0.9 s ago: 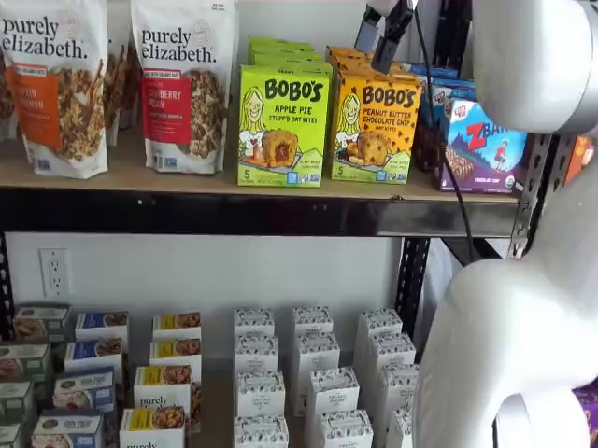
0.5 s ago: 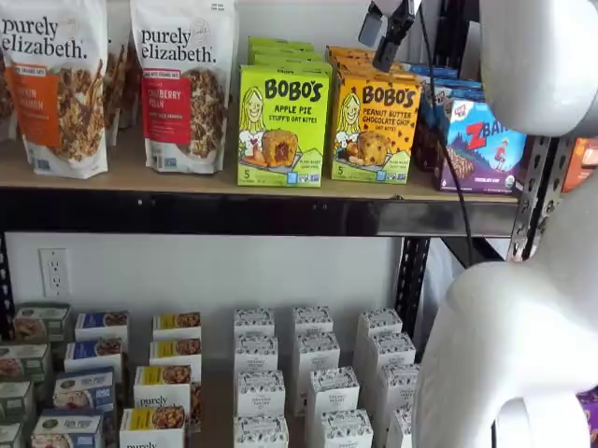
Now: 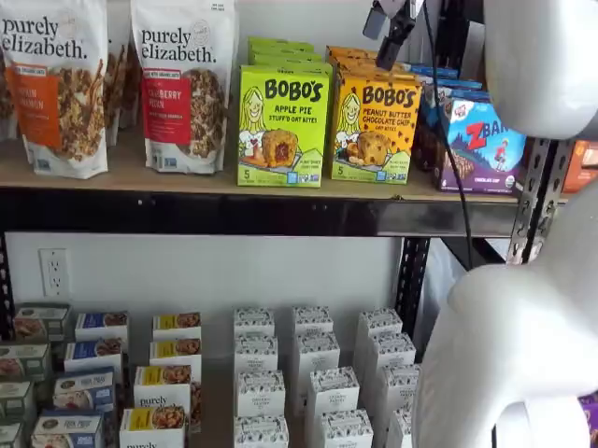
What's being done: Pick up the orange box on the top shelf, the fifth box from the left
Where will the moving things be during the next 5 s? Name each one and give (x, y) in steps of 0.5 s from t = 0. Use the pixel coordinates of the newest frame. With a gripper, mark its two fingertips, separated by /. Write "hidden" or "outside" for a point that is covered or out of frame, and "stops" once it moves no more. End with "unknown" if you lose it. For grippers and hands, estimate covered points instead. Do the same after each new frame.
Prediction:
robot gripper: (384, 68)/(370, 37) (382, 70)/(368, 37) (383, 74)/(368, 41) (397, 78)/(380, 51) (398, 82)/(379, 58) (401, 85)/(381, 67) (401, 90)/(380, 73) (398, 97)/(378, 77) (396, 102)/(376, 81) (392, 103)/(373, 83) (387, 104)/(370, 84)

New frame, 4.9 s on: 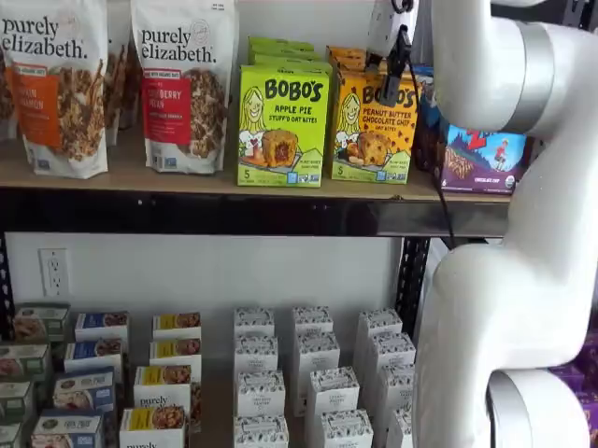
orange Bobo's peanut butter chocolate chip box: (376, 129) (376, 129) (376, 129) (376, 129) (375, 128) (376, 126) (376, 126) (377, 124) (390, 114) (403, 108) (415, 108)
robot gripper: (387, 104)/(370, 83) (389, 107)/(371, 87) (388, 110)/(372, 89) (387, 113)/(372, 91) (385, 114)/(375, 95) (385, 114)/(378, 101) (383, 113)/(377, 100) (386, 111)/(380, 98) (403, 98)/(395, 86) (418, 92)/(409, 79) (430, 96)/(421, 82)

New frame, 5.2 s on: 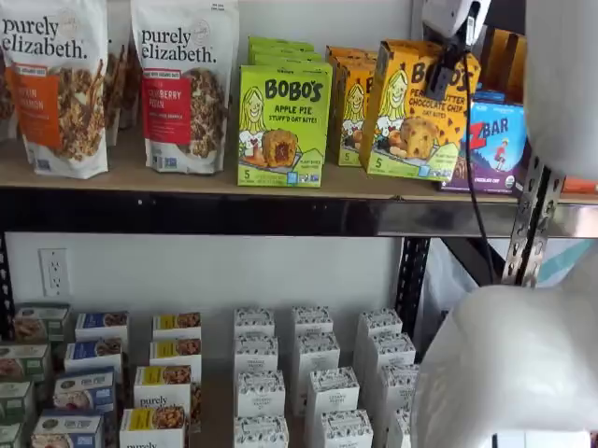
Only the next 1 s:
orange Bobo's peanut butter chocolate chip box: (420, 110) (433, 119) (448, 136)
robot gripper: (435, 99)/(425, 84) (449, 108)/(439, 92) (464, 125)/(454, 108)

